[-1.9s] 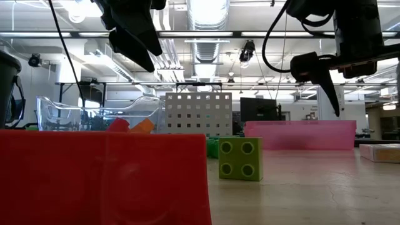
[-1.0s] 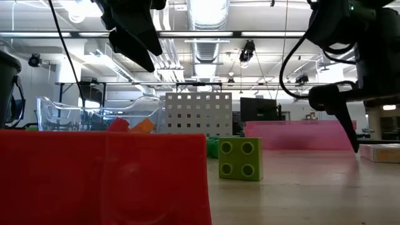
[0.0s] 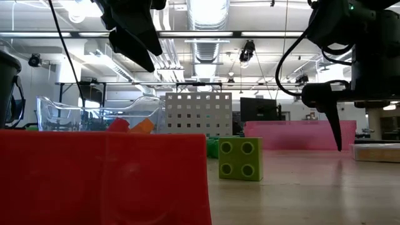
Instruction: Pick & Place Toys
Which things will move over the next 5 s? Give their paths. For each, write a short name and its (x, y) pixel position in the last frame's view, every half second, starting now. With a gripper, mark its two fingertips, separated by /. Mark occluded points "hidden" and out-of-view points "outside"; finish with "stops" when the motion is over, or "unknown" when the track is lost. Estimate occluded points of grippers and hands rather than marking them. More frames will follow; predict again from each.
flat cardboard box: (383, 153) (381, 153) (372, 152) (351, 130) (326, 101) (301, 73) (259, 126) (251, 149) stops
robot's right gripper: (341, 152)/outside (344, 152)/outside (347, 152)/outside (330, 143)/(376, 152) (299, 86)/(322, 103) (289, 60)/(300, 76) (295, 65)/(303, 74) (290, 63)/(292, 67) (271, 93)/(276, 97) (256, 99)/(262, 102) (244, 112)/(254, 113)

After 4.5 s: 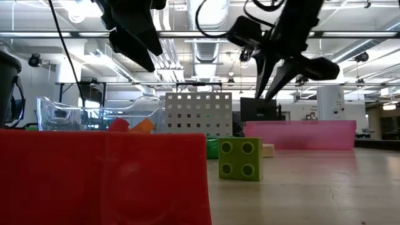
robot's right gripper: (257, 99)/(263, 102) (242, 113)/(253, 114) (227, 121)/(265, 124) (224, 131)/(260, 136) (221, 137)/(257, 144) (226, 145)/(262, 150) (231, 153)/(265, 157) (234, 154)/(267, 157) (240, 157)/(269, 156) (243, 158)/(271, 155) (244, 157)/(263, 155)

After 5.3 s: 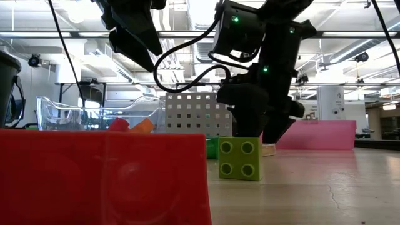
flat cardboard box: (250, 149) (257, 139) (266, 126) (288, 110) (293, 92) (296, 92) (296, 109) (294, 124) (296, 130) (298, 134) (298, 135)
robot's right gripper: (245, 158)/(263, 155) (257, 144)/(274, 145) (267, 124)/(285, 131) (294, 109)/(313, 120) (287, 88)/(307, 100) (285, 89)/(306, 99) (286, 108)/(307, 114) (278, 124)/(299, 125) (280, 133)/(300, 133) (280, 133)/(303, 133) (280, 133)/(305, 133)

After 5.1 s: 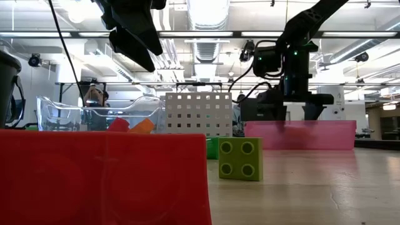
robot's left gripper: (154, 70)/(159, 55) (154, 70)/(159, 55) (154, 70)/(159, 55) (154, 70)/(159, 55) (154, 70)/(159, 55) (155, 70)/(161, 53) (180, 44)/(181, 16) (180, 41)/(178, 12) stops
robot's right gripper: (280, 133)/(305, 133) (279, 122)/(303, 122) (284, 108)/(302, 110) (289, 82)/(295, 82) (350, 14)/(326, 45) outside/(364, 44) outside/(383, 65) outside/(394, 73) outside outside outside

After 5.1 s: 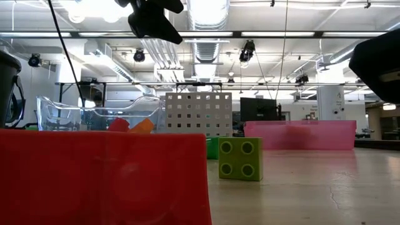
teal toy block: hidden (374, 9) hidden hidden hidden hidden hidden hidden (137, 66) (120, 88) (119, 108)
robot's left gripper: (180, 41)/(180, 11) (183, 38)/outside outside (225, 5)/outside (233, 0)/outside outside outside (195, 27)/(203, 15) (133, 80)/(141, 78) (117, 93)/(125, 93) (115, 114)/(121, 116)
robot's right gripper: outside (396, 18)/(366, 28) outside outside outside outside outside outside (261, 13)/(265, 45) (281, 31)/(280, 62) (283, 30)/(284, 65)

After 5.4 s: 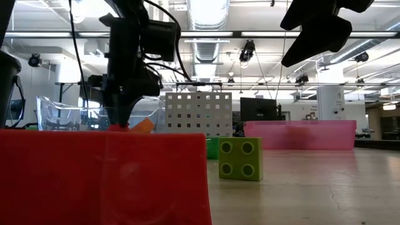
teal toy block: (120, 121) (124, 128) (124, 128) (124, 128) (125, 129) (123, 129) stops
clear plastic bin: (101, 125) (93, 124) (94, 124) (94, 124) (94, 124) stops
small red toy block: (118, 129) (110, 128) stops
robot's left gripper: (115, 124)/(121, 126) (117, 132)/(125, 134) (116, 131)/(125, 134) (116, 131)/(125, 133) (111, 126)/(126, 126) (106, 105)/(121, 99) (70, 74)/(60, 45) (37, 42)/outside outside outside outside

